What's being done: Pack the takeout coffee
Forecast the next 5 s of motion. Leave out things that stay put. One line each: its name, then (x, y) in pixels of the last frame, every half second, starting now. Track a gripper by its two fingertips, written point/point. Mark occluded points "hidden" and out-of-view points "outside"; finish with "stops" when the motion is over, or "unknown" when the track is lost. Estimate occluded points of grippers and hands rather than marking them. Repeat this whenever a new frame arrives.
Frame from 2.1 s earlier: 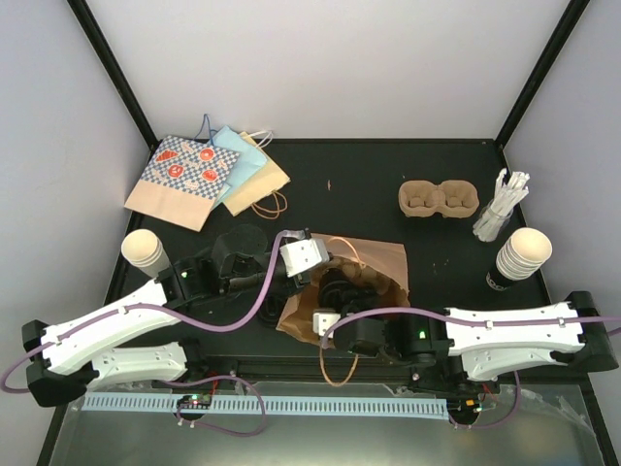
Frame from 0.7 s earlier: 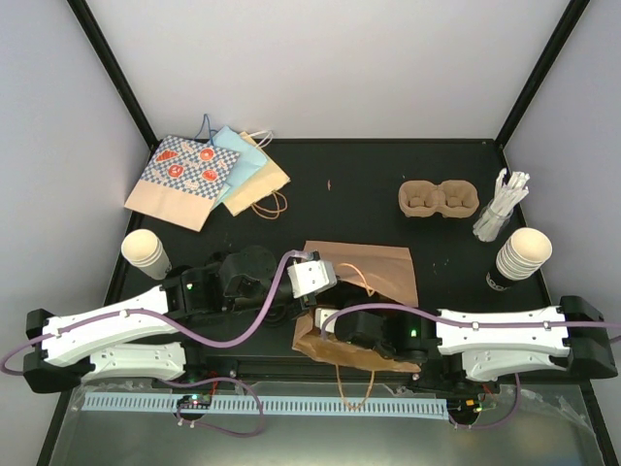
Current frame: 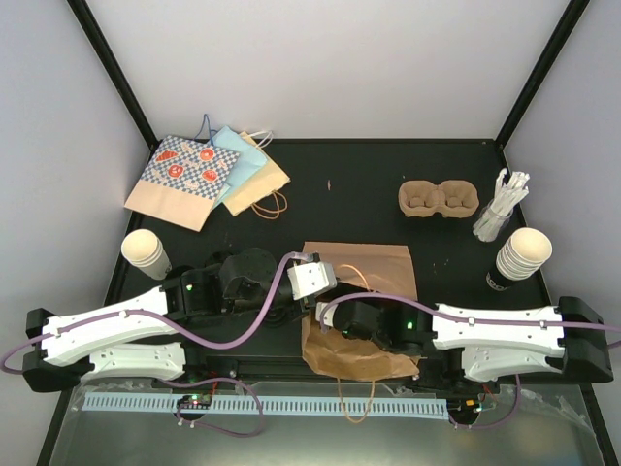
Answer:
brown paper bag: (359, 311) (357, 310) (362, 309) (362, 305) (361, 300) (357, 296) (361, 293) (367, 297) (373, 300) (367, 286) (360, 277)
robot's left gripper: (339, 282)/(339, 283) (340, 286)/(340, 287) (339, 289)/(339, 290) (337, 292)/(337, 293) (336, 296)/(336, 297) (336, 297)/(336, 298) (334, 291)/(334, 292) (335, 284)/(335, 285) (344, 252)/(344, 252) (335, 241)/(335, 242) (332, 232)/(333, 232)
robot's right gripper: (344, 312)/(346, 285) (338, 310)/(340, 283) (340, 306)/(341, 281) (337, 305)/(337, 280) (337, 300)/(337, 277) (334, 294)/(334, 271) (334, 289)/(336, 265) (336, 300)/(335, 274) (337, 317)/(334, 287) (333, 325)/(329, 296) (325, 322)/(322, 295)

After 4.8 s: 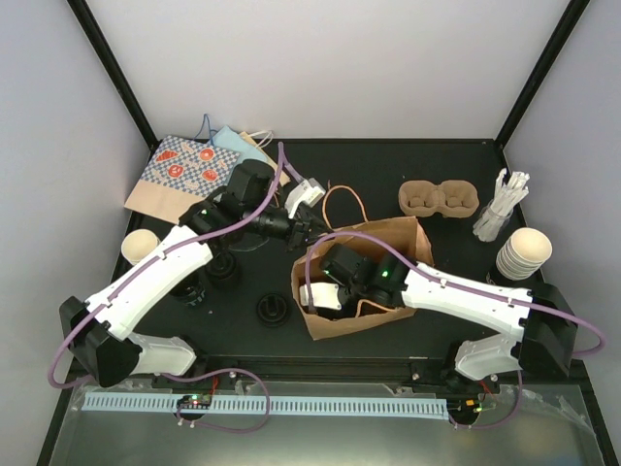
brown paper bag: (361, 278) (357, 276) (351, 273) (347, 277) (345, 274) (341, 254) (334, 223) (325, 188) (325, 182) stops
robot's left gripper: (334, 235)/(334, 236) (331, 223)/(336, 229) (330, 224)/(332, 228) (331, 225)/(331, 225) (329, 221)/(330, 221) (325, 213)/(325, 213) (304, 174)/(304, 175) (290, 151)/(291, 151) (266, 150)/(293, 156) (239, 204)/(269, 213) (224, 243)/(258, 251)
robot's right gripper: (329, 324)/(325, 296) (322, 320)/(318, 293) (318, 317)/(315, 289) (325, 310)/(320, 269) (323, 274)/(330, 229) (360, 192)/(403, 161) (402, 162)/(459, 149) (402, 204)/(452, 194) (387, 243)/(430, 233) (377, 257)/(416, 244) (373, 260)/(410, 245)

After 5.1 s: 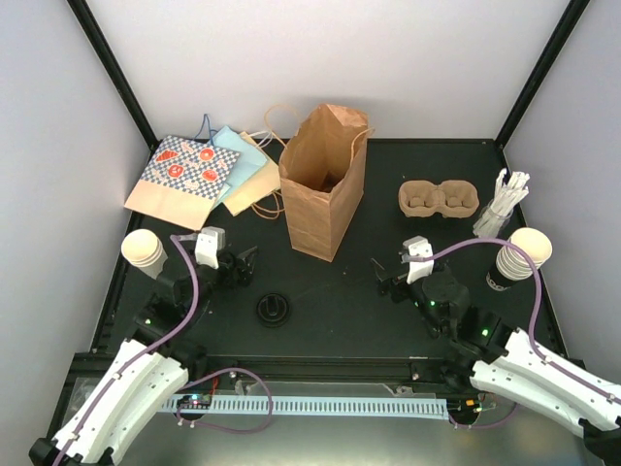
black coffee cup: hidden hidden hidden (185, 282) (185, 282) (185, 282) (185, 282) (185, 281) (182, 279) (173, 266) (168, 244)
robot's left gripper: (225, 241)/(258, 249) (230, 264)/(262, 261) (208, 259)/(243, 251) (180, 262)/(200, 253) (190, 272)/(208, 264) (193, 274)/(205, 268) (196, 275)/(205, 270) (196, 274)/(197, 273) (188, 271)/(189, 270) (177, 260)/(178, 259) (162, 245)/(164, 245)
robot's right gripper: (372, 261)/(409, 246) (365, 262)/(402, 255) (362, 266)/(398, 258) stops

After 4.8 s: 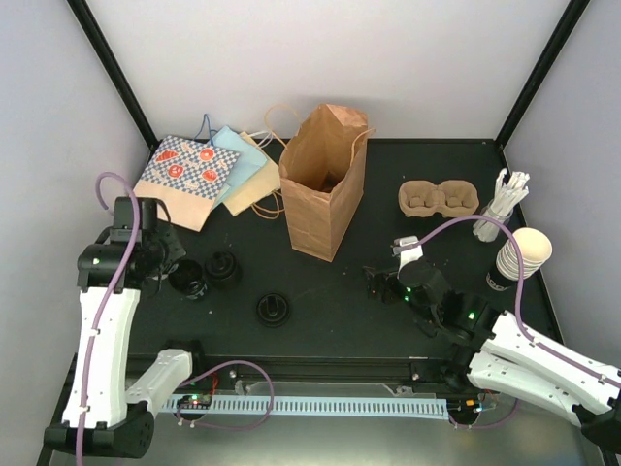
black coffee cup: (165, 249) (173, 234) (199, 244) (238, 256) (274, 271) (311, 284) (332, 282) stops
robot's left gripper: (167, 247)/(167, 247) (164, 236)/(165, 235) (201, 248)/(202, 248) (232, 257)/(233, 257) (275, 275)/(276, 275) (323, 284)/(324, 285) (344, 295)/(345, 295) (342, 290)/(350, 302) (327, 267)/(355, 298) (265, 278)/(300, 298) (255, 291)/(290, 306)
robot's right gripper: (364, 269)/(400, 261) (363, 267)/(399, 259) (360, 267)/(396, 258) (353, 265)/(389, 256) (356, 266)/(392, 260) (371, 258)/(407, 258) (384, 258)/(421, 261) (389, 260)/(426, 264) (386, 262)/(423, 264) (374, 255)/(411, 254) (362, 255)/(399, 252)

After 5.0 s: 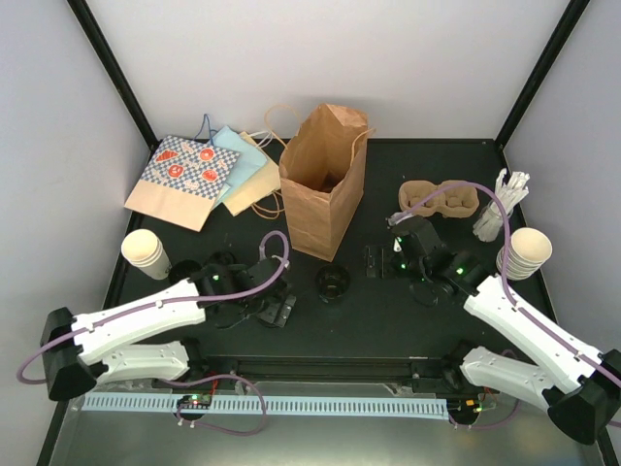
black cup lid: (273, 309) (273, 309) (272, 308) (271, 307) (276, 300) (302, 285) (324, 280) (332, 280) stops
robot's left gripper: (255, 292)/(290, 308) (260, 299)/(294, 314) (258, 302)/(290, 314) (258, 303)/(285, 312) (260, 290)/(287, 298) (290, 274)/(315, 285) (309, 269)/(333, 282) (318, 268)/(341, 283) stops
robot's right gripper: (361, 255)/(397, 252) (356, 256)/(392, 252) (356, 258)/(392, 253) (357, 259)/(392, 255) (353, 263)/(388, 258) (348, 270)/(380, 264) (354, 268)/(387, 263) (356, 264)/(390, 260) stops

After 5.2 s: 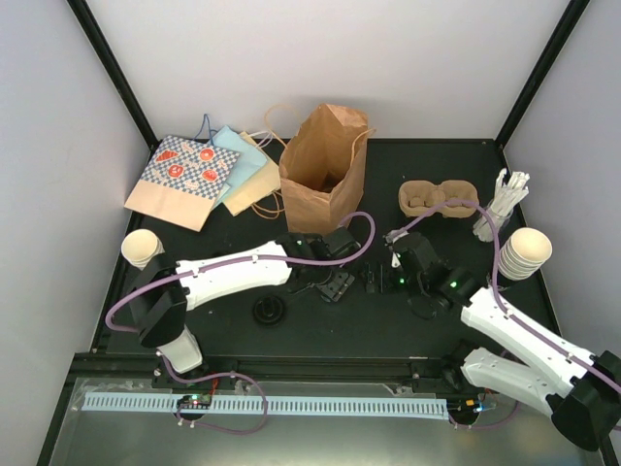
black coffee cup: (332, 282) (332, 282) (332, 282) (332, 282) (333, 282) (336, 282) (336, 282) (336, 283) (337, 283) (341, 287) (342, 290)
robot's left gripper: (321, 269)/(343, 287) (322, 271)/(344, 288) (323, 271)/(345, 288) (323, 271)/(346, 288) (323, 272)/(346, 289) (327, 271)/(349, 289) (328, 271)/(349, 290) (327, 270)/(348, 289) (327, 271)/(348, 290) (334, 274)/(353, 295) (335, 275)/(353, 297)
robot's right gripper: (359, 272)/(391, 269) (356, 279)/(369, 280) (350, 280)/(359, 282) (351, 279)/(357, 281) (350, 278)/(354, 280) (356, 271)/(364, 273) (355, 273)/(361, 274) (351, 270)/(355, 272) (354, 270)/(358, 271) (361, 258)/(368, 260) (358, 268)/(363, 270)

